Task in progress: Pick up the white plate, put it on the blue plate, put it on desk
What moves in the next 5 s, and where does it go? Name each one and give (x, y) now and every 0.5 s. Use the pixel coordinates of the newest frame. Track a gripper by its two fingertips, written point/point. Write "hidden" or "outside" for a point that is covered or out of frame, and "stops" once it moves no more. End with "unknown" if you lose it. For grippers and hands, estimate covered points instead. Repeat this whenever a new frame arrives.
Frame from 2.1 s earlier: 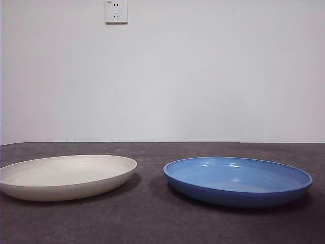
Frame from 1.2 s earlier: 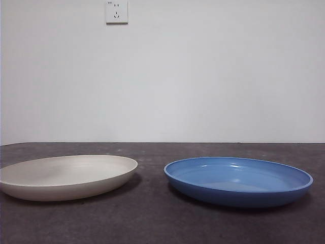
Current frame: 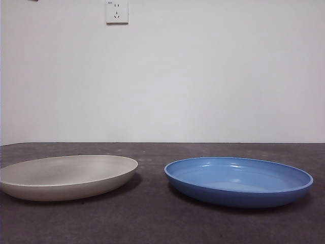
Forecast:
white plate: (68, 177) (68, 177) (68, 177) (68, 177) (68, 177) (68, 177) (68, 177) (68, 177) (77, 168) (116, 139) (200, 117)
left gripper: (39, 0)/(37, 1) (30, 9)/(27, 14) outside (50, 49)/(2, 85) (55, 113)/(7, 144) (56, 143)/(10, 172) (47, 156)/(13, 175) (29, 170)/(18, 171) (31, 167)/(24, 166) (66, 132)/(57, 135) (142, 116)/(132, 120)
right gripper: outside (311, 4)/(314, 9) (304, 2)/(307, 7) (304, 4)/(306, 8) (304, 4)/(307, 9) (305, 5)/(307, 9) (306, 6)/(309, 11) (308, 8)/(311, 12) (309, 8)/(311, 13) outside outside

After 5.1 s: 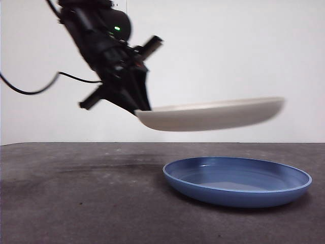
white plate: (210, 114) (243, 140) (241, 153) (240, 162) (237, 170) (235, 171) stops
left gripper: (151, 114)/(141, 118) (181, 135)/(174, 139) (180, 145)/(172, 148) (182, 151)/(170, 152) (192, 130)/(164, 140) (189, 57)/(145, 74) (170, 0)/(125, 5) outside outside outside outside
right gripper: outside outside outside outside outside outside outside (285, 51)/(324, 76) (266, 114)/(316, 139) (255, 142)/(303, 166) (263, 159)/(296, 173)

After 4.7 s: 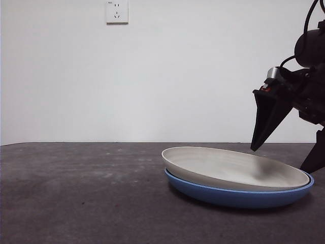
white plate: (235, 171) (231, 171) (232, 169) (225, 150) (185, 128) (148, 147) (143, 173) (145, 176) stops
blue plate: (239, 183) (235, 183) (235, 181) (228, 161) (187, 137) (151, 158) (146, 184) (148, 187) stops
right gripper: (253, 150)/(300, 172) (270, 165)/(294, 174) (283, 171)/(293, 173) (277, 151)/(287, 152) (240, 128)/(250, 130) (210, 147)/(220, 147) (205, 172)/(215, 171) (197, 158)/(229, 170) (218, 87)/(270, 110) outside outside

